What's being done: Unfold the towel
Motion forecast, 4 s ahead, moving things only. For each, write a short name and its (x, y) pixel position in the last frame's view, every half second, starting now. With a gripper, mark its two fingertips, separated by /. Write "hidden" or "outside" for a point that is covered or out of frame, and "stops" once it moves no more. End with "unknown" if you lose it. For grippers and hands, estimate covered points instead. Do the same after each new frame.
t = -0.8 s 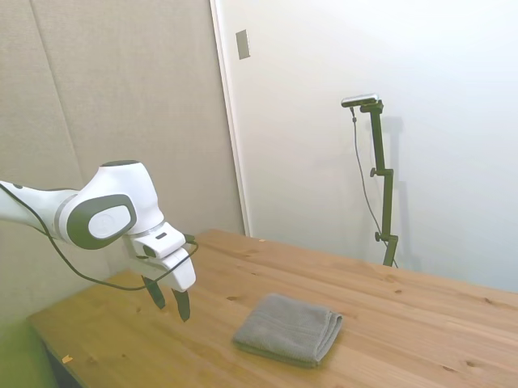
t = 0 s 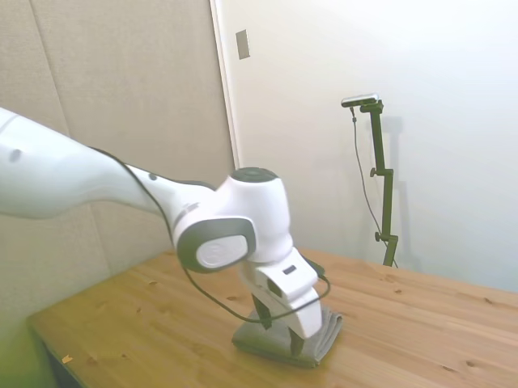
gray towel: (288, 330) (288, 330) (288, 330) (287, 329) (281, 324) (275, 319) (267, 316) (257, 321) (249, 325)
gripper: (297, 350)/(271, 324) (327, 367)/(299, 338) (324, 363)/(297, 335) (316, 352)/(301, 337) (307, 335)/(305, 334) (267, 267)/(267, 267) (225, 258)/(225, 258) (187, 281)/(187, 281) (174, 292)/(167, 294)

